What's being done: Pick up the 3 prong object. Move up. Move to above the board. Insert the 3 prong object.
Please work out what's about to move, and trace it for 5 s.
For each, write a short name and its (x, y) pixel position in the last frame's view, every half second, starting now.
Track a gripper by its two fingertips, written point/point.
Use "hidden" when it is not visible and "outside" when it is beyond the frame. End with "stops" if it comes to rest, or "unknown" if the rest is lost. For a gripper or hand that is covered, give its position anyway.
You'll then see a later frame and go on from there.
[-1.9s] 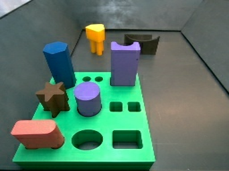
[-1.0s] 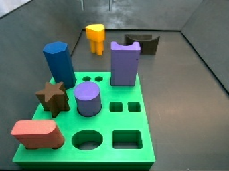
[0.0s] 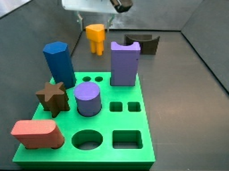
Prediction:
orange three-prong object: (96, 38) (96, 38) (96, 38) (97, 36) (98, 26) (99, 16) (102, 4) (105, 0) (108, 0) hidden (102, 0)
gripper: (107, 33)/(85, 32) (103, 36)/(90, 35) (101, 36)/(91, 36) (102, 36)/(92, 36) (101, 26)/(91, 26) (105, 14)/(94, 14) outside outside outside outside outside

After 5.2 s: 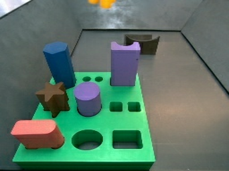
orange three-prong object: (102, 0) (85, 7) (80, 21) (82, 36) (83, 49) (81, 50) (83, 52) (86, 55) (89, 58) (88, 62) (89, 61)
gripper: outside outside (91, 19)/(73, 17) (92, 34)/(75, 32) (92, 48)/(77, 44) (90, 48)/(75, 44) (97, 49)/(82, 45) (103, 54)/(89, 50) (99, 57)/(85, 53) (96, 61)/(83, 56) (98, 60)/(85, 55)

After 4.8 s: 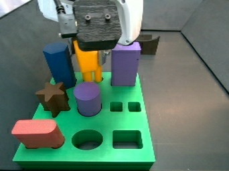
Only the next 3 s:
orange three-prong object: (88, 62) (90, 61) (88, 64) (88, 67) (92, 68) (93, 69) (97, 67)
green shape board: (89, 118) (89, 118) (89, 117) (88, 118) (91, 117) (91, 117) (96, 114)
blue hexagonal peg: (60, 65) (60, 65) (60, 65) (59, 65) (62, 64) (63, 64) (69, 61)
purple arch block: (125, 64) (126, 64) (125, 64) (125, 65) (128, 65) (128, 64) (132, 61)
purple cylinder: (88, 99) (88, 99) (88, 99) (87, 99) (88, 99) (89, 98) (95, 95)
brown star peg: (53, 99) (53, 99) (53, 99) (53, 99) (55, 97) (56, 97) (62, 93)
red rounded block: (39, 134) (39, 134) (38, 134) (37, 134) (40, 131) (40, 130) (48, 125)
gripper: (97, 61)/(84, 56) (99, 60)/(85, 56) (96, 65)/(83, 62) (96, 70)/(83, 66) (100, 70)/(87, 66) (101, 71)/(88, 67) (105, 70)/(92, 67)

